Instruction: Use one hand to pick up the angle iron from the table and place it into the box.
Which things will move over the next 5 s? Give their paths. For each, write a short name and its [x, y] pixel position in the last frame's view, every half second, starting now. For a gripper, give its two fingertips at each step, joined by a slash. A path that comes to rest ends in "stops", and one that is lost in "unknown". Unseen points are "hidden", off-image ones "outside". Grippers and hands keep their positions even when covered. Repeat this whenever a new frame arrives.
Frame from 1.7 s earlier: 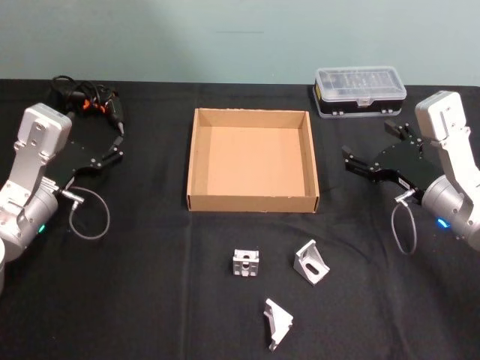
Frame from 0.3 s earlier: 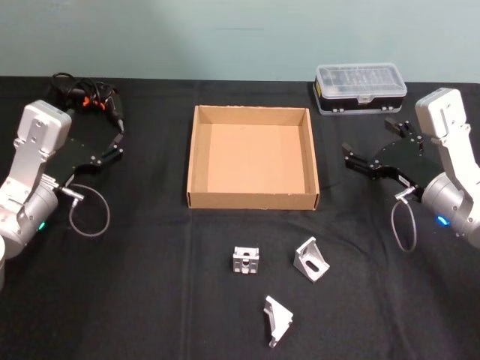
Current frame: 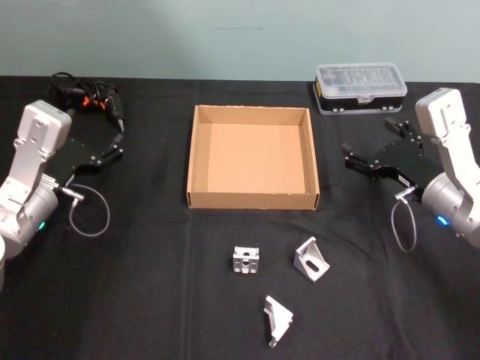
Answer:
silver angle bracket: [311, 261] [311, 261] [311, 261] [311, 261] [311, 261] [311, 261] [311, 261] [311, 261] [310, 260] [306, 223] [299, 145]
robot's right gripper: [346, 150]/[386, 125] [348, 146]/[389, 121] [351, 133]/[392, 103] [319, 184]/[354, 149] [292, 238]/[321, 199] [293, 261]/[321, 223] [288, 266]/[316, 230] [285, 269]/[308, 237] [294, 258]/[307, 241] [286, 228]/[299, 210] [285, 135]/[300, 119]

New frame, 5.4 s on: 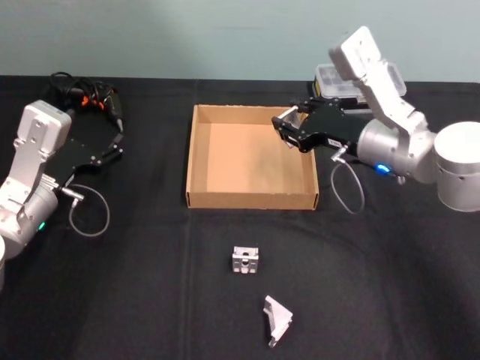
silver angle bracket: [290, 126] [281, 142] [279, 149] [277, 156] stops
robot's right gripper: [277, 123]/[291, 108] [266, 140]/[280, 126] [265, 149]/[281, 131] [264, 148]/[291, 117] [285, 152]/[311, 111] [293, 228]/[309, 179] [293, 301]/[297, 245] [289, 336]/[287, 278] [283, 350]/[279, 290] [276, 350]/[273, 291] [270, 351]/[267, 293]

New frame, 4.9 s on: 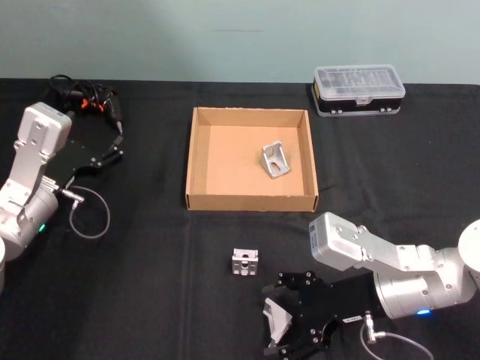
silver angle bracket: [277, 322] [277, 319] [276, 311] [274, 278] [280, 186] [264, 166] [255, 162] [252, 168] [249, 175] stops
robot's right gripper: [270, 352]/[267, 294] [271, 346]/[269, 289] [269, 335]/[268, 293] [263, 308]/[263, 266] [269, 197]/[280, 160] [245, 172]/[256, 139] [241, 178]/[252, 147] [240, 179]/[254, 137] [250, 167]/[267, 121] [260, 245]/[264, 192] [254, 283]/[252, 230]

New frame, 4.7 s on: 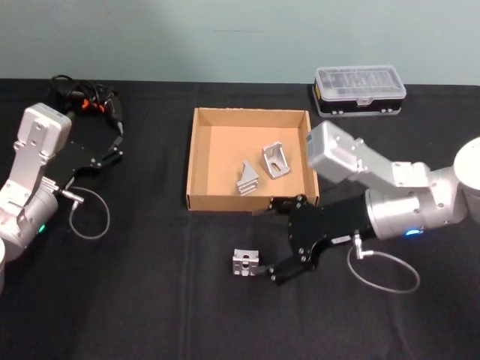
silver angle bracket: [245, 262] [245, 262] [245, 262] [245, 262] [245, 261] [246, 235] [248, 173] [251, 111] [241, 113] [234, 121] [230, 133]
robot's right gripper: [258, 270]/[257, 216] [252, 284]/[250, 232] [248, 290]/[246, 239] [242, 293]/[240, 245] [241, 285]/[240, 257] [245, 272]/[245, 266] [239, 229]/[239, 224] [248, 119]/[250, 115] [240, 109]/[242, 105] [226, 124]/[228, 121] [226, 134]/[228, 130]

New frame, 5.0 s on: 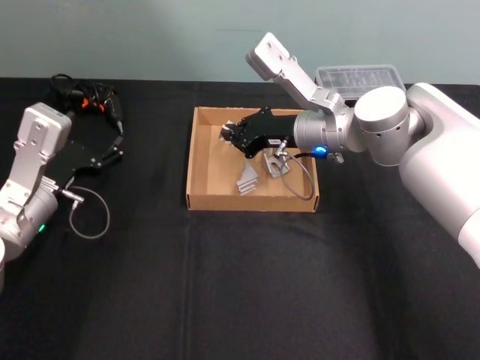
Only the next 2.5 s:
silver angle bracket: [230, 133] [218, 139] [209, 143] stops
robot's right gripper: [226, 134]/[228, 130] [221, 140]/[228, 129] [224, 126]/[243, 98] [304, 110]/[340, 80] [340, 135]/[378, 110] [339, 134]/[377, 108]

